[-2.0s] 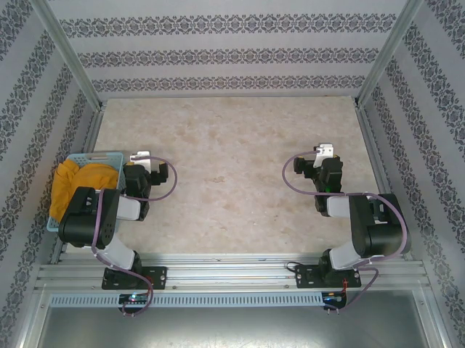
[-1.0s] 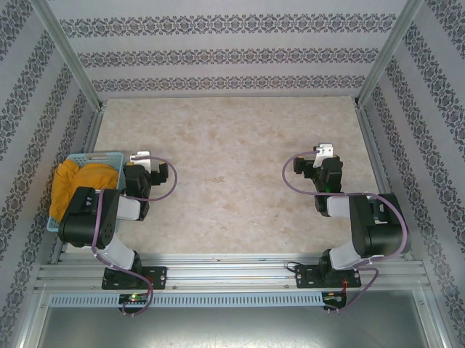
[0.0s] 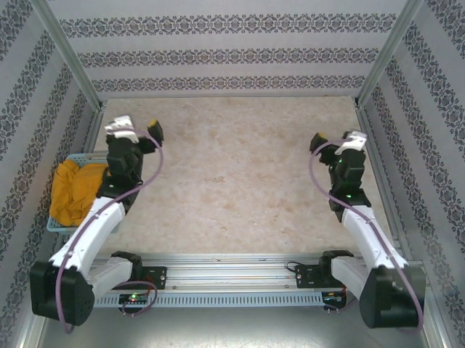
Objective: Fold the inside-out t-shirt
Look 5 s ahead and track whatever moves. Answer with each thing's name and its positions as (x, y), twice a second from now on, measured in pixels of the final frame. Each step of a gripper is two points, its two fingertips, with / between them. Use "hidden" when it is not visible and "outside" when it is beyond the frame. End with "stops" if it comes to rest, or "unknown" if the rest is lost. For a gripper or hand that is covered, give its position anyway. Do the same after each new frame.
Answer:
orange t-shirt: (83, 192) (83, 192) (83, 192) (85, 191) (90, 185) (93, 168) (113, 120) (200, 112) (242, 172) (241, 182) (240, 181)
light blue plastic basket: (88, 191) (88, 191) (88, 191) (89, 191) (93, 186) stops
robot's left gripper: (123, 128)/(152, 122) (98, 174)/(122, 155) (80, 196)/(96, 173) (90, 206)/(102, 183) (106, 191)/(111, 180) (98, 177)/(100, 174) (100, 118)/(104, 115) (209, 115)/(213, 115) (203, 175)/(226, 180) (196, 181)/(213, 180) (203, 187)/(206, 187)
robot's right gripper: (321, 135)/(347, 143) (328, 153)/(344, 169) (296, 162)/(316, 171) (290, 169)/(312, 176) (290, 169)/(312, 177) (291, 169)/(313, 177) (291, 168)/(313, 176) (295, 170)/(318, 180) (275, 177)/(299, 183) (246, 189)/(270, 189) (243, 196)/(252, 196)

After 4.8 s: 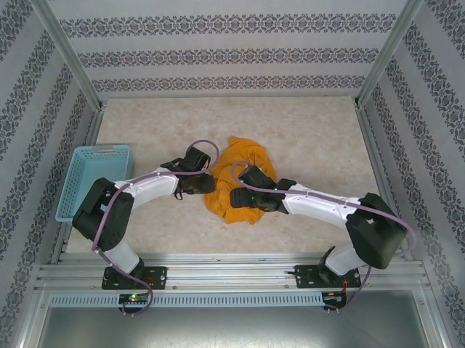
orange t-shirt: (241, 182) (238, 180) (240, 163) (243, 178) (283, 138) (258, 170) (256, 170) (254, 170) (250, 173) (246, 175) (244, 174)
robot's left gripper: (201, 187)/(210, 186) (201, 184)/(201, 184) (164, 131)/(164, 131) (177, 153)/(177, 153) (200, 80)/(200, 80) (173, 133)/(185, 130) (201, 184)/(222, 185) (196, 188)/(211, 186) (203, 151)/(216, 149) (192, 163)/(208, 160) (197, 184)/(208, 182)
robot's right gripper: (236, 198)/(255, 197) (254, 191)/(255, 191) (294, 153)/(294, 153) (280, 177)/(280, 177) (324, 121)/(325, 121) (242, 196)/(250, 194) (269, 164)/(286, 166) (277, 173)/(295, 179) (244, 202)/(264, 205) (262, 161)/(282, 168) (270, 167)/(287, 172)

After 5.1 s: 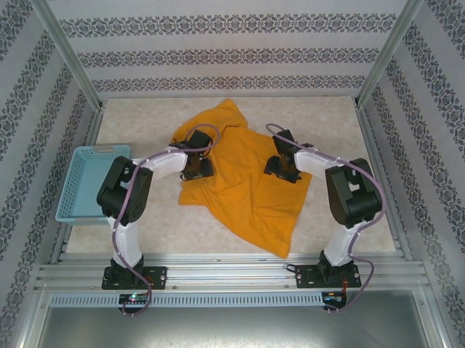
orange t-shirt: (243, 173) (243, 174) (245, 174) (245, 174) (240, 175) (235, 173) (233, 169) (233, 169) (229, 165) (224, 151) (224, 151)
robot's left gripper: (197, 175)/(207, 173) (214, 144)/(226, 143) (174, 153)/(188, 149) (178, 164)/(187, 162) (176, 154)/(176, 154) (149, 127)/(150, 127) (140, 110)/(145, 107) (180, 158)/(194, 155) (186, 172)/(196, 169) (175, 165)/(189, 161) (178, 184)/(192, 180)
robot's right gripper: (270, 172)/(286, 178) (239, 199)/(255, 202) (265, 175)/(282, 180) (269, 180)/(286, 184) (274, 187)/(290, 192) (278, 191)/(291, 197) (278, 192)/(293, 200) (264, 202)/(282, 205) (254, 207)/(271, 210) (246, 200)/(263, 200) (245, 212)/(260, 210)

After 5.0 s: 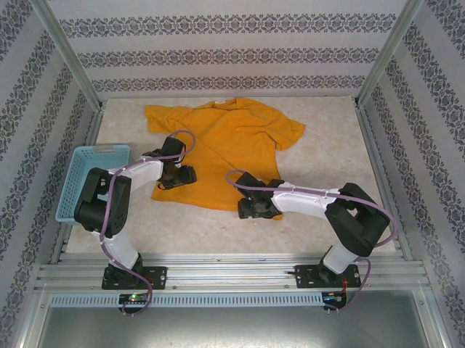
robot's left gripper: (178, 184)/(192, 180) (179, 183)/(192, 180) (179, 184)/(193, 180) (194, 183)/(215, 187) (217, 185)/(237, 198) (229, 175)/(229, 175) (234, 163)/(235, 163) (230, 162)/(230, 162) (226, 159)/(226, 160) (223, 154)/(223, 154) (230, 138)/(230, 138)
robot's right gripper: (245, 212)/(260, 210) (249, 208)/(258, 207) (254, 205)/(255, 205) (255, 194)/(255, 194) (255, 187)/(255, 187) (261, 181)/(264, 181) (229, 206)/(243, 201) (211, 216)/(224, 205) (218, 189)/(233, 182) (219, 175)/(236, 169) (222, 155)/(239, 154)

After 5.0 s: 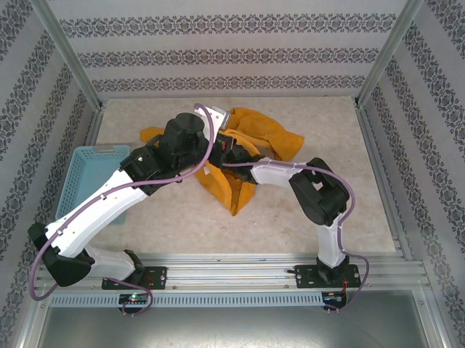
orange t-shirt: (230, 152) (231, 154) (230, 156) (218, 171) (217, 183) (222, 192) (223, 189) (220, 169) (222, 181) stops
robot's left gripper: (230, 137)/(231, 138) (242, 124)/(242, 124) (231, 114)/(231, 114) (178, 102)/(178, 101) (172, 143)/(173, 143) (201, 160)/(219, 163) (214, 170)/(214, 170) (171, 148)/(171, 148) (200, 166)/(200, 165) stops
robot's right gripper: (222, 155)/(239, 154) (222, 158)/(239, 158) (227, 156)/(231, 156) (227, 176)/(227, 176) (226, 176)/(226, 176) (233, 183)/(233, 183) (237, 182)/(237, 182) (286, 171)/(287, 171) (271, 180)/(286, 180) (228, 177)/(240, 175) (241, 166)/(242, 166)

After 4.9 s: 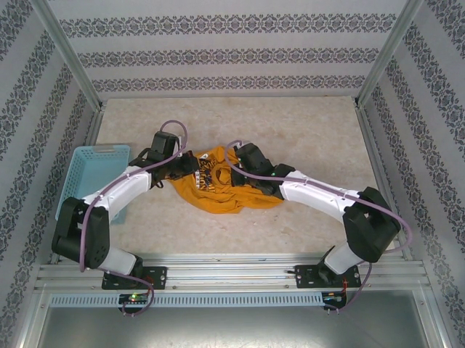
orange t-shirt: (222, 181) (224, 182) (227, 183) (227, 183) (227, 183) (228, 181) (229, 181) (229, 181) (230, 180) (239, 175) (249, 170)
robot's left gripper: (198, 165)/(198, 165) (190, 151)/(190, 151) (191, 161)/(207, 160) (199, 184)/(215, 183) (207, 183)/(223, 182) (223, 184)/(234, 184) (223, 175)/(228, 176) (222, 182)/(231, 184) (221, 181)/(225, 182) (211, 121)/(211, 121) (219, 175)/(219, 175)
robot's right gripper: (235, 170)/(236, 170) (284, 137)/(285, 137) (269, 152)/(271, 152) (228, 183)/(243, 180) (238, 164)/(239, 164) (243, 156)/(243, 156) (264, 153)/(265, 153) (261, 155)/(262, 155) (263, 156)/(263, 156) (290, 117)/(290, 117) (276, 153)/(276, 153)

